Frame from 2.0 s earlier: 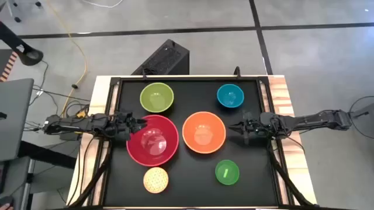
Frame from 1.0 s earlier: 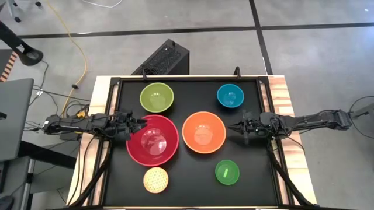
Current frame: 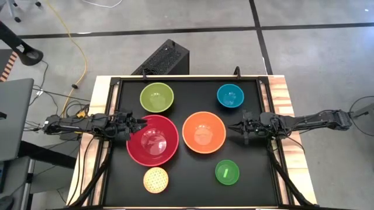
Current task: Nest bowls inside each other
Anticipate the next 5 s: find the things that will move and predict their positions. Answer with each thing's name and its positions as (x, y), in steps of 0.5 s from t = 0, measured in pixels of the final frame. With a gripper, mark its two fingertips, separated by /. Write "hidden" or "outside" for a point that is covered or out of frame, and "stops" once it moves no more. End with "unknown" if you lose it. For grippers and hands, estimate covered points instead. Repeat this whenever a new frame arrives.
orange bowl: (204, 132) (204, 132) (204, 132) (204, 132) (204, 132) (204, 129) (195, 120) (174, 119) (160, 133) (151, 142) (152, 141)
left gripper: (147, 121)/(147, 125) (147, 118)/(147, 122) (141, 107)/(141, 111) (135, 97)/(136, 100) (132, 91)/(134, 95) (134, 92)/(136, 97) stops
right gripper: (228, 128)/(228, 126) (228, 128)/(228, 126) (225, 126)/(227, 122) (222, 124)/(225, 119) (217, 124)/(223, 118) (213, 123)/(219, 117) (206, 114)/(210, 110) (187, 114)/(191, 109) (171, 126)/(175, 121) (162, 127)/(167, 123) (165, 113)/(170, 109)

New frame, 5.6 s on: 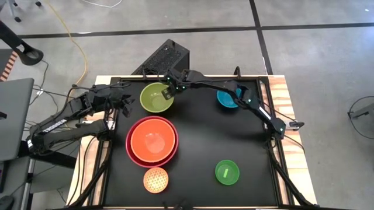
lime green bowl: (157, 97) (157, 104) (157, 110) (157, 116) (157, 124) (156, 133) (155, 141) stops
blue bowl: (230, 96) (230, 96) (230, 96) (230, 96) (230, 96) (230, 96) (230, 96) (230, 96) (230, 96) (227, 94) (218, 90)
right gripper: (168, 96)/(174, 92) (168, 102)/(173, 98) (168, 108)/(173, 104) (168, 114)/(172, 110) (167, 119)/(171, 114) (165, 124)/(171, 118) (164, 128)/(170, 122) (199, 108)/(206, 102) (227, 94)/(235, 89) (232, 93)/(239, 89) (225, 89)/(230, 85)

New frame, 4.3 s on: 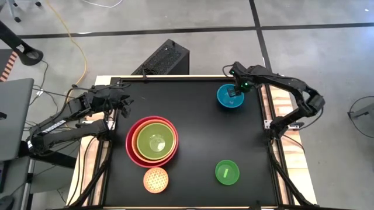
blue bowl: (230, 96) (221, 92) (212, 87) (188, 103) (153, 133) (156, 140) stops
left gripper: (131, 96)/(134, 100) (131, 96)/(134, 100) (131, 96)/(134, 100) (131, 96)/(134, 101) (131, 96)/(134, 101) (131, 96)/(134, 101) (131, 96)/(134, 101) (134, 100)/(136, 106) (135, 103)/(137, 109) stops
right gripper: (234, 95)/(243, 90) (228, 90)/(234, 87) (221, 86)/(225, 83) (197, 102)/(200, 99) (162, 132)/(165, 128) (164, 136)/(168, 132) (161, 139)/(168, 134) (173, 153)/(178, 147) (173, 171)/(177, 165) (163, 182)/(168, 175) (162, 181)/(165, 175)

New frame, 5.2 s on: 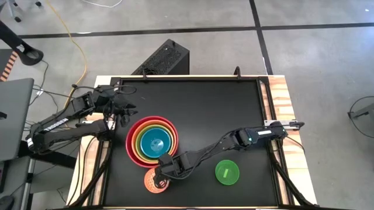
small peach perforated bowl: (157, 180) (170, 173) (157, 141) stops
small translucent green bowl: (227, 172) (227, 172) (227, 172) (227, 172) (227, 172) (227, 172) (227, 172) (227, 172) (227, 172) (225, 171) (203, 161)
right gripper: (162, 179)/(165, 176) (173, 170)/(176, 167) (162, 139)/(165, 135) (161, 140)/(164, 136) (160, 141)/(163, 136) (159, 140)/(166, 135) (171, 143)/(177, 137) (212, 169)/(219, 164) (228, 174)/(236, 167) (228, 170)/(232, 166) (207, 159)/(211, 155)

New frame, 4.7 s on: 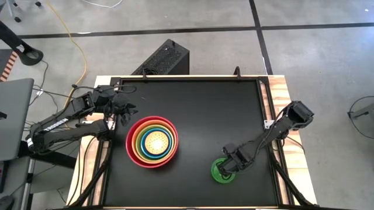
small translucent green bowl: (223, 170) (190, 154) (156, 138) (156, 141) stops
left gripper: (136, 106)/(138, 111) (136, 105)/(138, 111) (136, 105)/(138, 111) (136, 105)/(138, 111) (136, 105)/(138, 111) (137, 106)/(138, 112) (133, 107)/(134, 112) (135, 108)/(135, 112) (143, 110)/(143, 115) stops
right gripper: (227, 169)/(230, 165) (195, 152)/(198, 148) (162, 136)/(166, 132) (162, 138)/(165, 134) (161, 140)/(166, 135) (163, 138)/(169, 132) (179, 138)/(182, 132) (192, 125)/(193, 121) (207, 119)/(207, 116) (218, 124)/(218, 122) (224, 128)/(224, 126)

